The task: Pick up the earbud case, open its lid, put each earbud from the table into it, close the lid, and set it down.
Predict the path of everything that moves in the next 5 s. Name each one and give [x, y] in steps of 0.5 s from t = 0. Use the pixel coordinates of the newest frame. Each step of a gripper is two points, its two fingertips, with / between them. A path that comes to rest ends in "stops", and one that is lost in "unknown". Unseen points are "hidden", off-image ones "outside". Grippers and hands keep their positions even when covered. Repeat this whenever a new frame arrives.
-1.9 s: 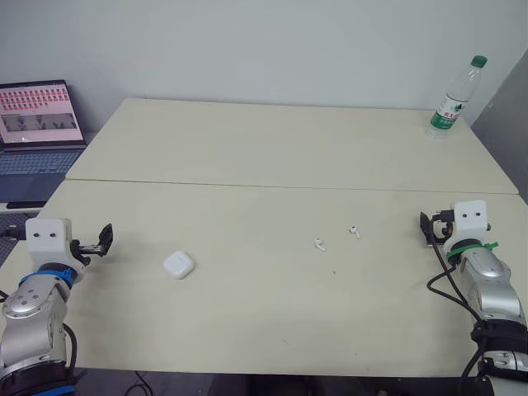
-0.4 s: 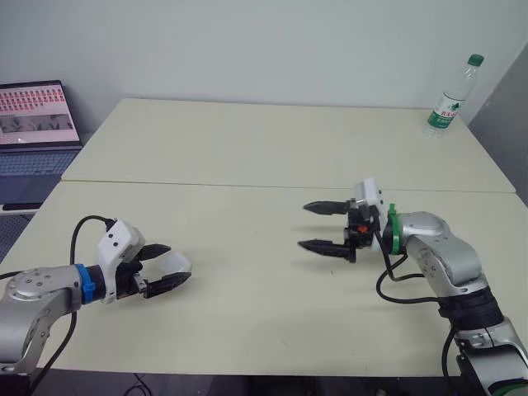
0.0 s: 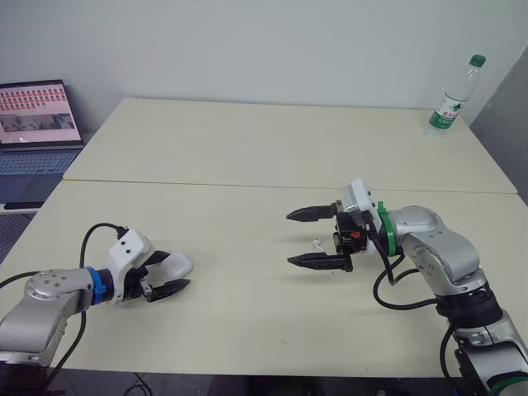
white earbud case: [178, 265] [190, 241] [234, 195] [240, 192] [247, 190] [273, 197] [257, 209] [252, 209] [251, 211] [242, 202] [249, 196]
left gripper: [172, 255]/[191, 280] [183, 230]/[200, 251] [233, 177]/[237, 214] [238, 174]/[245, 213] [243, 172]/[253, 213] [221, 177]/[234, 212] [243, 194]/[244, 214] [248, 198]/[247, 216] [246, 205]/[246, 219] [233, 199]/[241, 211] [240, 196]/[250, 206]
right gripper: [287, 260]/[286, 217] [281, 243]/[286, 208] [228, 209]/[247, 191] [229, 205]/[246, 192] [229, 200]/[245, 193] [262, 208]/[276, 196] [248, 219]/[262, 203] [243, 219]/[258, 203] [243, 221]/[257, 205] [259, 218]/[272, 181] [249, 200]/[268, 165]

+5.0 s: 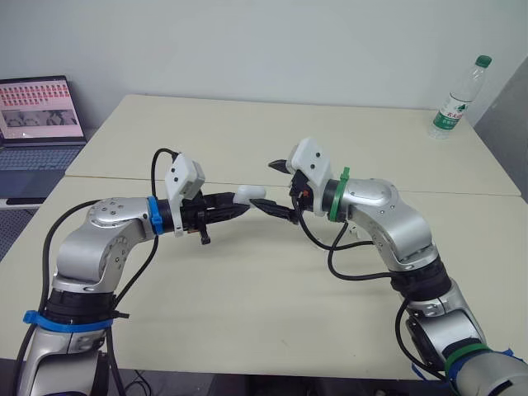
white earbud case: [249, 196] [252, 190] [241, 178] [232, 170] [232, 166] [233, 162] [232, 162] [231, 165] [233, 164] stops
white earbud: hidden [322, 245] [322, 245] [322, 245] [360, 254] [408, 266] [448, 276] [450, 278] hidden [449, 271] [449, 271]
left gripper: [240, 196]/[250, 206] [242, 193]/[253, 202] [234, 183]/[246, 190] [226, 176]/[238, 182] [227, 173]/[239, 179] [227, 169]/[240, 174] [227, 170]/[240, 174] [226, 171]/[239, 177] [229, 171]/[241, 177] stops
right gripper: [249, 200]/[268, 165] [266, 197]/[285, 166] [292, 225]/[308, 203] [311, 247]/[322, 235] [352, 257]/[358, 247] [402, 270]/[403, 260] [443, 282]/[440, 266] [443, 283]/[439, 264] [428, 275]/[427, 266] [434, 277]/[431, 258] [444, 280]/[440, 258]

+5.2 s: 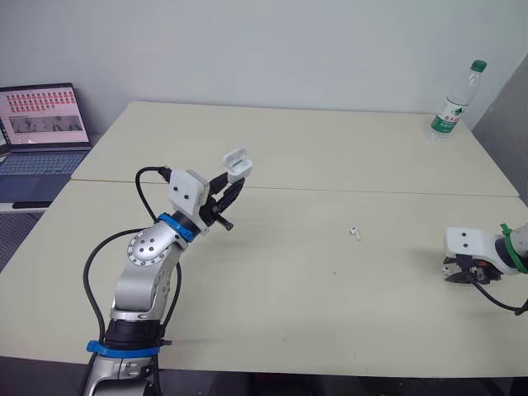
white earbud case: [238, 166] [238, 166] [240, 166] [252, 167] [262, 164] [264, 166] [258, 165] [250, 167] stops
white earbud: [449, 271] [446, 268] [419, 248] [293, 155] [259, 151] [261, 163] [258, 167] [250, 168] stops
white earbud: [355, 233] [353, 233] [354, 233] [360, 234] hidden hidden hidden [359, 233] [359, 233] [361, 232] [396, 254]
left gripper: [232, 172]/[245, 178] [232, 172]/[245, 178] [234, 173]/[248, 179] [246, 175]/[260, 180] [257, 171]/[273, 175] [258, 174]/[273, 180] [252, 173]/[266, 179] [245, 174]/[259, 179] stops
right gripper: [445, 280]/[443, 262] [441, 275]/[440, 262] [413, 251]/[414, 243] [286, 156]/[292, 150] [251, 151]/[260, 145] [255, 165]/[264, 158] [268, 170]/[281, 160] [313, 180]/[324, 170] [339, 228]/[351, 219] [349, 232]/[360, 226] [389, 258]/[394, 249]

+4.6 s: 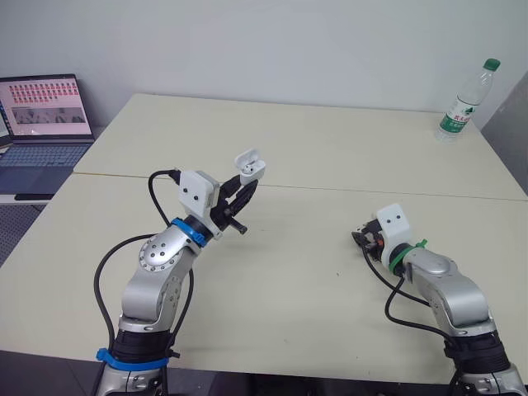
white earbud: [361, 232] [405, 260] [448, 276] [465, 276] [467, 277] [469, 281] [473, 291] [475, 300] [474, 296] stops
right gripper: [351, 233]/[362, 227] [399, 264]/[402, 255] [444, 282]/[443, 270] [462, 286]/[458, 270] [465, 291]/[460, 272] [470, 297]/[464, 277] [474, 306]/[468, 287] [477, 315]/[472, 294] [469, 308]/[469, 290] [463, 304]/[464, 287] [465, 304]/[465, 287]

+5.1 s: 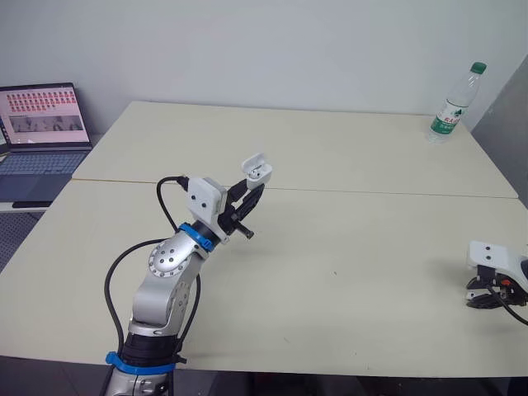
white earbud case: [257, 171] [258, 172] [261, 171] [268, 164] [273, 164] [276, 166] [283, 175] [291, 184] [295, 193] [296, 197] [296, 223]
white earbud: [255, 173] [256, 175] [259, 174] [266, 166] [270, 166] [273, 169] [280, 178] [287, 186] [292, 195] hidden hidden
white earbud: [474, 295] [408, 249] [342, 195] [285, 129] [285, 144] [286, 155] [292, 168] [298, 181] [302, 192] hidden hidden
left gripper: [251, 179]/[265, 184] [252, 179]/[266, 185] [255, 178]/[269, 184] [261, 172]/[277, 177] [265, 172]/[281, 178] [269, 174]/[284, 180] [275, 182]/[290, 188] [282, 189]/[296, 197] [286, 198]/[299, 206] [286, 199]/[299, 208] [292, 225]/[301, 231]
right gripper: [466, 304]/[466, 287] [403, 256]/[405, 243] [337, 200]/[342, 190] [278, 130]/[286, 123] [278, 145]/[286, 137] [280, 154]/[287, 146] [289, 155]/[295, 148] [298, 156]/[304, 151] [293, 166]/[298, 162] [296, 178]/[300, 175] [315, 228]/[321, 200]

